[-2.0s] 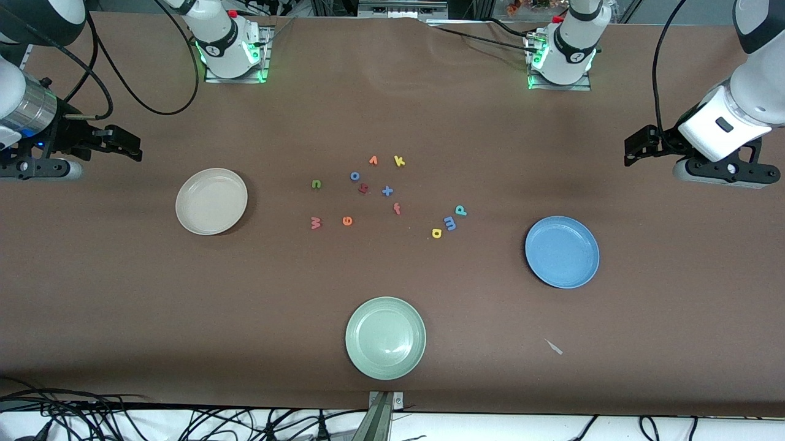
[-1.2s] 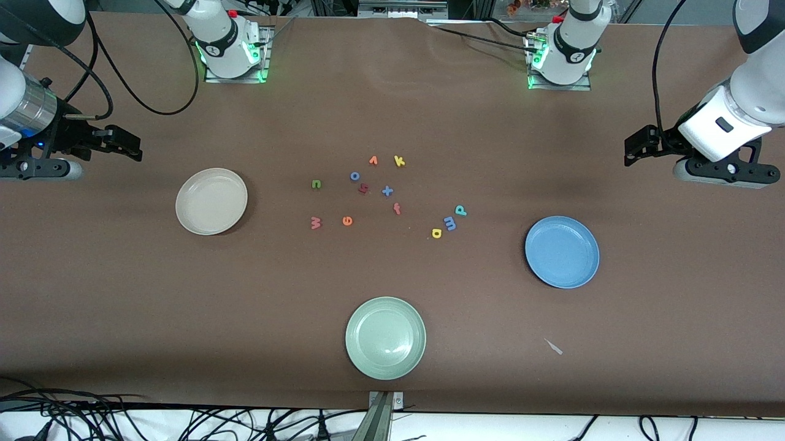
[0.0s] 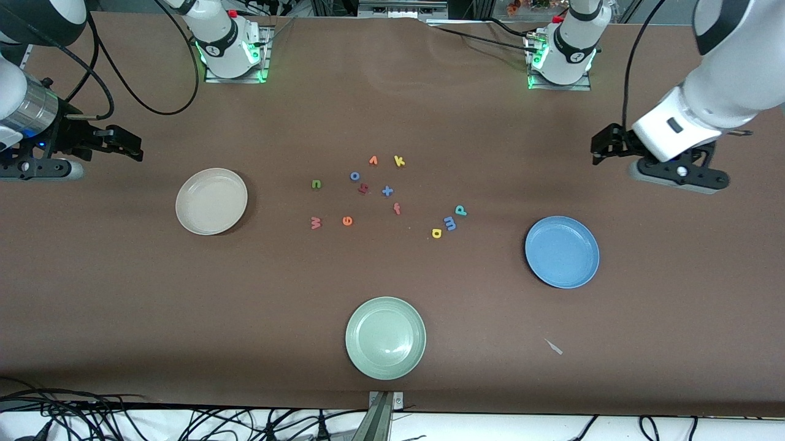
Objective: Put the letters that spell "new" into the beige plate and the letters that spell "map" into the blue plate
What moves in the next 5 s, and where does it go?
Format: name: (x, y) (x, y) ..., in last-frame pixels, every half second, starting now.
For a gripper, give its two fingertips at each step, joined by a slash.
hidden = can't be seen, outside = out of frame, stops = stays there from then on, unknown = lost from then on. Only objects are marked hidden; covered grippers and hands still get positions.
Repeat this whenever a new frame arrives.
robot's left gripper: (597, 160)/(644, 170) (537, 184)/(578, 195) (452, 211)/(488, 212) (427, 212)/(457, 212) (433, 215)/(455, 215) (438, 222)/(455, 220) (443, 223)/(452, 221) (458, 224)/(468, 223) (521, 237)/(531, 238) (549, 243)/(563, 245) (519, 233)/(552, 237)
robot's right gripper: (91, 157)/(139, 157) (138, 170)/(183, 165) (206, 204)/(245, 198) (266, 219)/(300, 216) (287, 219)/(319, 218) (292, 221)/(322, 221) (306, 222)/(314, 221) (294, 219)/(303, 219) (247, 201)/(256, 200) (203, 190)/(214, 187) (215, 181)/(247, 178)

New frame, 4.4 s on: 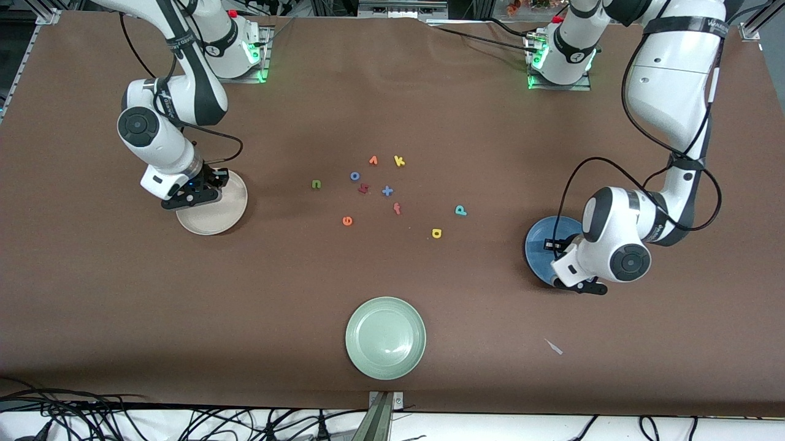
green letter n: (316, 184) (316, 184) (316, 184) hidden hidden hidden hidden hidden hidden hidden (234, 196)
robot's left gripper: (552, 243)/(563, 245) (527, 235)/(559, 241) (464, 218)/(497, 216) (439, 208)/(469, 206) (443, 210)/(471, 208) (444, 211)/(470, 208) (450, 210)/(467, 209) (454, 210)/(463, 209) (468, 212)/(478, 212) (524, 227)/(535, 228) (567, 237)/(578, 240)
robot's right gripper: (205, 191)/(214, 189) (208, 183)/(239, 179) (269, 170)/(301, 169) (296, 174)/(326, 175) (298, 181)/(328, 181) (303, 182)/(323, 183) (309, 183)/(318, 184) (299, 184)/(308, 184) (246, 190)/(256, 189) (209, 189)/(218, 187) (204, 190)/(229, 186)

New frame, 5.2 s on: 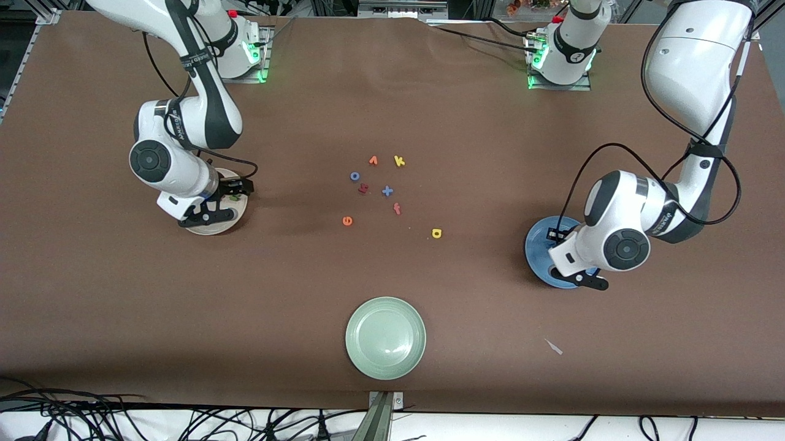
orange letter e: (347, 221) (347, 221) (347, 221) (347, 221) (347, 221) (347, 221) hidden hidden hidden hidden (214, 199)
robot's left gripper: (555, 235)/(574, 240) (494, 224)/(529, 227) (436, 222)/(469, 223) (424, 224)/(449, 228) (423, 225)/(444, 229) (429, 228)/(442, 230) (445, 235)/(454, 237) (517, 242)/(526, 247) (561, 250)/(570, 257) (543, 243)/(569, 262) (541, 228)/(576, 249)
robot's right gripper: (210, 196)/(243, 191) (265, 201)/(299, 200) (302, 211)/(334, 213) (322, 213)/(353, 214) (325, 216)/(355, 217) (331, 217)/(351, 218) (335, 218)/(350, 218) (339, 218)/(348, 219) (300, 219)/(310, 219) (251, 202)/(261, 200) (201, 193)/(211, 191)

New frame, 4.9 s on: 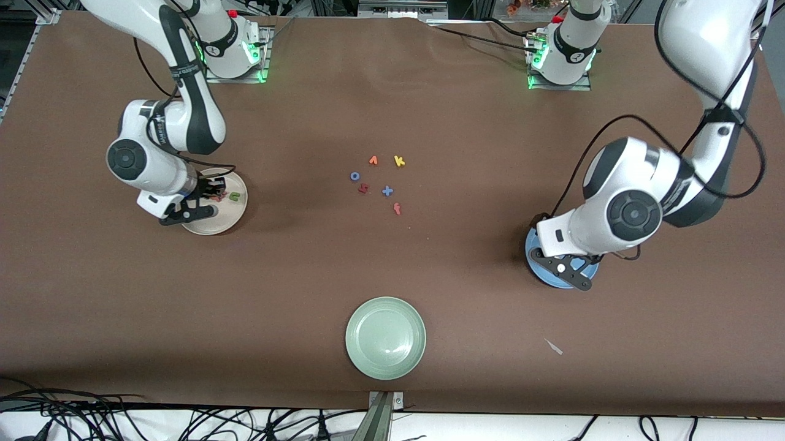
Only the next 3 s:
robot's left gripper: (540, 231)/(573, 252) (563, 204)/(608, 223) (623, 193)/(677, 200) (621, 163)/(669, 163) (626, 154)/(673, 153) stops
robot's right gripper: (203, 194)/(214, 192) (189, 191)/(218, 185) (164, 180)/(202, 169) (128, 177)/(171, 165) (86, 152)/(135, 152) (83, 159)/(132, 160) (82, 159)/(131, 161)

